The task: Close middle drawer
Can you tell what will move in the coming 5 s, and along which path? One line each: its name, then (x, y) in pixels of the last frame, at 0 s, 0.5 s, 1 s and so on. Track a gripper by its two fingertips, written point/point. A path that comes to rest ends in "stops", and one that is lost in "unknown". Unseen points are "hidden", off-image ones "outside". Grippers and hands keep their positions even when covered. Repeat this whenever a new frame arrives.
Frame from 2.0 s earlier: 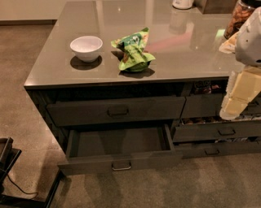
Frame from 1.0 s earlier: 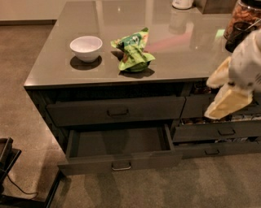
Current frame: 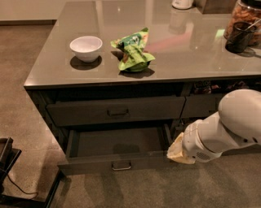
robot gripper: (168, 152)/(168, 156) (168, 155)/(167, 160) (163, 165)/(163, 170) (158, 169)/(158, 173) (155, 169)/(155, 173) (151, 170)/(151, 173) (148, 169)/(147, 172) (148, 168)/(147, 171) (147, 164)/(147, 168) (147, 161)/(146, 165) (146, 158)/(146, 161)

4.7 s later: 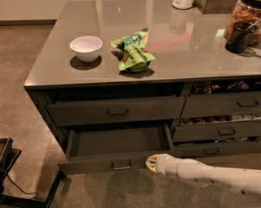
dark gray drawer with metal handle: (120, 148) (120, 146) (120, 144) (120, 142) (119, 139) (119, 138) stops
robot gripper: (147, 160)/(146, 164) (146, 157)/(145, 160) (144, 152)/(143, 155) (142, 148)/(141, 151) (139, 143)/(138, 146) (135, 140)/(135, 143) (134, 141)/(134, 144) (136, 145)/(135, 148) (139, 152)/(139, 155) stops

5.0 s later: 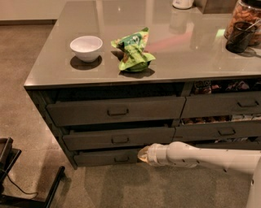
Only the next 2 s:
robot gripper: (138, 153)/(138, 156) (140, 148)/(137, 163) (145, 143)/(140, 168) (153, 140)/(146, 173) (160, 136)/(151, 178)

